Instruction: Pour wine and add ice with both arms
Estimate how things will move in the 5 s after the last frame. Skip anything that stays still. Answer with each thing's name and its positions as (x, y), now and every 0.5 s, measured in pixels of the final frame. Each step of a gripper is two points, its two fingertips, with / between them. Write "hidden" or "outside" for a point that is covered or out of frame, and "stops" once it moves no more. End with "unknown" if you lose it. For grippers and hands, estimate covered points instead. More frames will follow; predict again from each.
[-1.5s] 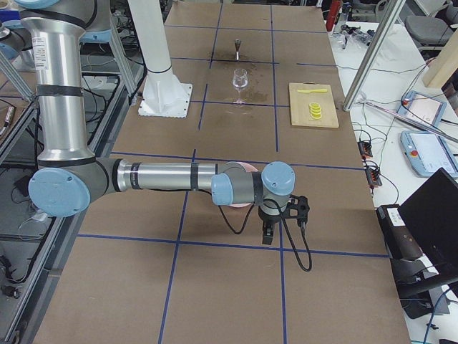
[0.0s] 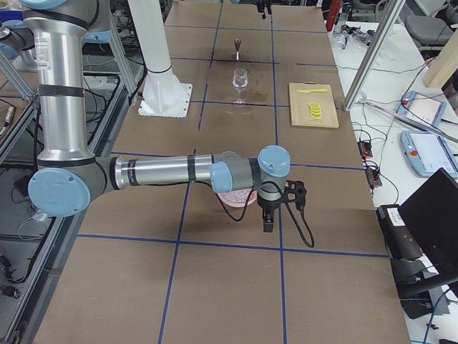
robot's left gripper: (269, 15)/(263, 19) (257, 24)/(251, 28) (246, 31)/(241, 37) (240, 33)/(236, 40) (237, 36)/(233, 43) (236, 39)/(232, 46) (235, 44)/(232, 51) (236, 47)/(233, 54) (238, 44)/(236, 51) (238, 47)/(236, 54) (239, 48)/(236, 54)

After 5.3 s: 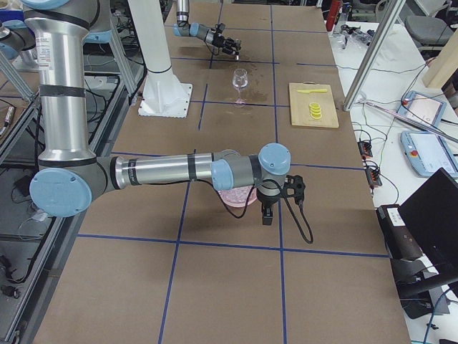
steel jigger: (238, 49) (238, 48) (238, 46) (238, 46) (238, 50) (239, 54) (242, 53) (245, 53) (247, 54) (248, 54) (247, 58)
robot's left gripper: (239, 49)/(237, 54) (239, 51)/(238, 53) (240, 48)/(239, 50) (240, 47)/(239, 49) (241, 51)/(239, 52) (241, 56)/(240, 58) (245, 55)/(243, 58) (249, 56)/(248, 59) (252, 55)/(250, 58) stops
robot's right gripper: (265, 198)/(265, 221) (265, 198)/(265, 221) (268, 190)/(269, 213) (274, 152)/(277, 174) (273, 137)/(276, 157) (272, 135)/(276, 155) (269, 143)/(273, 162) (266, 147)/(270, 166) stops

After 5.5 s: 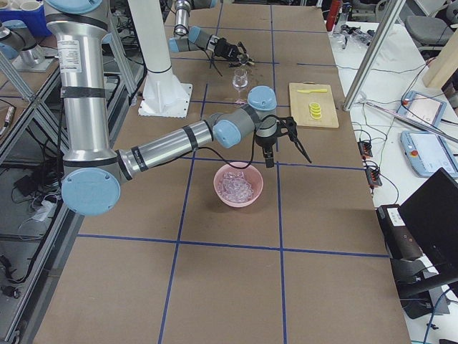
steel jigger: (245, 62) (246, 61) (247, 60) (247, 60) (246, 61) (246, 59) (247, 53) (249, 47) (251, 40) stops
robot's left gripper: (251, 62)/(250, 66) (252, 62)/(250, 65) (252, 61)/(251, 65) (252, 61)/(251, 64) (252, 62)/(250, 65) (252, 60)/(250, 63) (253, 54)/(251, 58) (252, 46)/(250, 49) (255, 41)/(254, 43) (252, 37)/(251, 39) (251, 41)/(250, 42)
robot's right gripper: (266, 147)/(270, 166) (266, 147)/(270, 166) (266, 146)/(269, 165) (266, 146)/(269, 165) (266, 146)/(269, 165) (266, 146)/(269, 165) (266, 147)/(269, 166) (262, 148)/(265, 166) (250, 156)/(253, 175) (244, 158)/(246, 177) (242, 161)/(244, 180)

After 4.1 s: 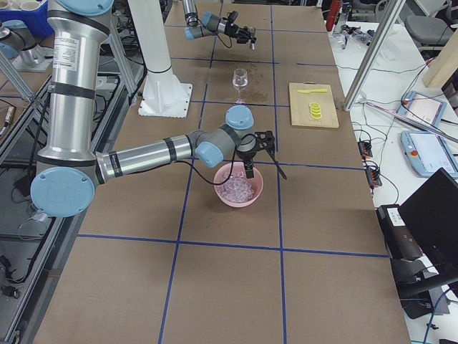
steel jigger: (252, 39) (251, 40) (250, 41) (249, 43) (247, 45) stops
robot's left gripper: (255, 40)/(254, 42) (251, 37)/(250, 39) (251, 42)/(250, 43) (250, 45)/(249, 47) (248, 47)/(247, 49) (248, 48)/(247, 49) (247, 48)/(246, 50) (247, 45)/(243, 51) (245, 43)/(241, 49) (240, 42)/(234, 47) (236, 41)/(230, 47)
robot's right gripper: (248, 157)/(250, 176) (243, 159)/(245, 178) (242, 161)/(244, 179) (241, 161)/(244, 179) (241, 161)/(244, 179) (241, 159)/(243, 178) (240, 159)/(243, 178) (239, 162)/(241, 181) (235, 170)/(237, 188) (234, 172)/(236, 190) (234, 174)/(235, 191)

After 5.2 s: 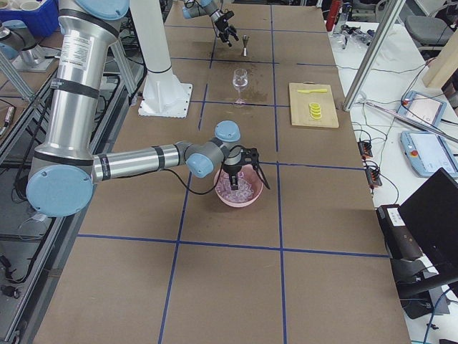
clear ice cube: (237, 188) (236, 185) (236, 180) (240, 168) (246, 147) (254, 114) (252, 98) (247, 85) (242, 72) stops
robot's left gripper: (236, 41)/(230, 47) (235, 40)/(229, 46) (233, 34)/(226, 39) (232, 27)/(225, 34) (232, 24)/(223, 30) (241, 18)/(234, 24) (254, 17)/(248, 22) (262, 14)/(258, 20) stops
robot's right gripper: (234, 177)/(235, 190) (235, 182)/(235, 188) (235, 177)/(235, 182) (236, 170)/(236, 175) (247, 146)/(248, 152) (255, 110)/(255, 115) (248, 84)/(247, 88) (238, 74)/(238, 78) (240, 68)/(239, 72) (241, 66)/(241, 70) (242, 64)/(241, 73)

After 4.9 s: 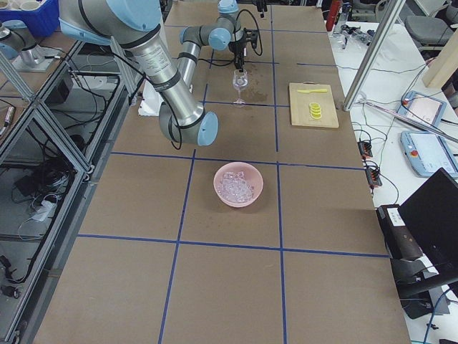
clear ice cube: (241, 72) (241, 77) (241, 82) stops
robot's left gripper: (264, 13)/(261, 18) (264, 13)/(261, 18) (266, 10)/(263, 16) outside outside outside outside outside stops
robot's right gripper: (242, 65)/(241, 72) (243, 62)/(241, 75) (255, 78)/(255, 91) (272, 107)/(275, 122) (278, 153)/(284, 172) (269, 192)/(274, 216) (266, 197)/(271, 221) (263, 200)/(268, 224) (259, 203)/(263, 227) (257, 201)/(260, 225) (254, 193)/(258, 216)

